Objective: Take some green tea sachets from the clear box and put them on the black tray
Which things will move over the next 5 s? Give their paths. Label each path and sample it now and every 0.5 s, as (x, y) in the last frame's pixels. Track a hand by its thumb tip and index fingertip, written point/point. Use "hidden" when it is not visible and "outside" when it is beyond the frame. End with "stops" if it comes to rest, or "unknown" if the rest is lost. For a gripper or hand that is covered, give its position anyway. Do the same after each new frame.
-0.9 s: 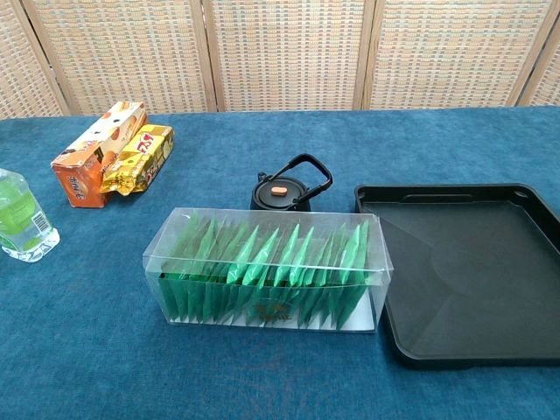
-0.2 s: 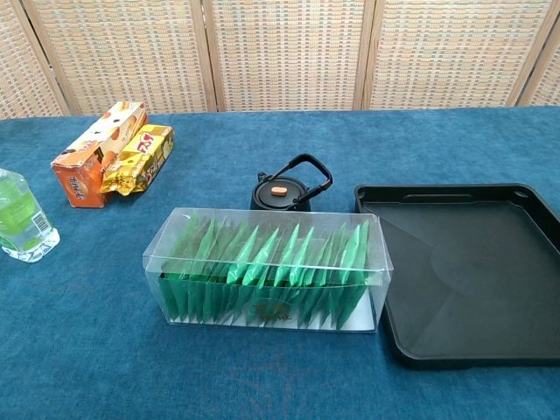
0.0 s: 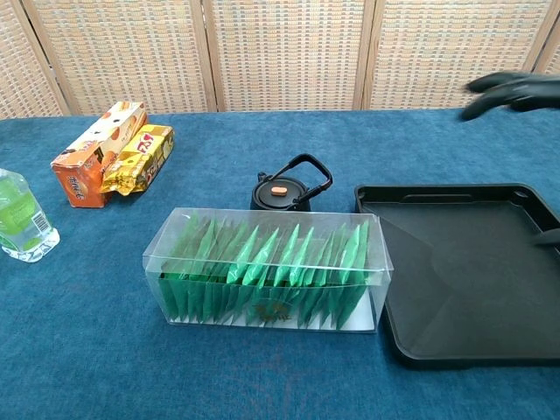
clear plastic box with hinged lid: (268, 270) (268, 270) (268, 270) (265, 266) (264, 258) (264, 231) (265, 246) stops
five-fingered robot hand: (534, 241)/(461, 117) (370, 276)/(295, 171) (316, 293)/(250, 200) (304, 263)/(253, 197) (296, 215)/(259, 168) (306, 136)/(284, 101) (333, 151)/(312, 123) (307, 166)/(270, 124) (312, 246)/(262, 209) (328, 257)/(280, 226) (337, 266)/(289, 237)

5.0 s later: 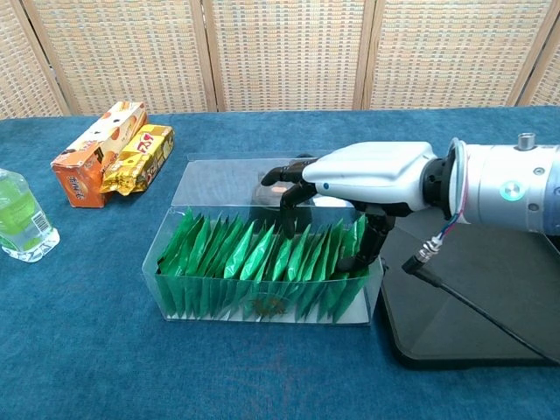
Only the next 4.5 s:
bunch of green tea sachets: (307, 270) (297, 266) (299, 267) (303, 270) (304, 267) (314, 228) (361, 138) (457, 174) (512, 254) (474, 284)
five-fingered robot hand: (337, 266)/(289, 237) (304, 243)/(279, 228) (309, 244)/(293, 238) (312, 249)/(306, 247) (312, 247)/(308, 244) (316, 199)/(313, 197) (374, 98)/(370, 93) (476, 134)/(473, 132) (528, 223)/(523, 220) (558, 214)/(471, 106)

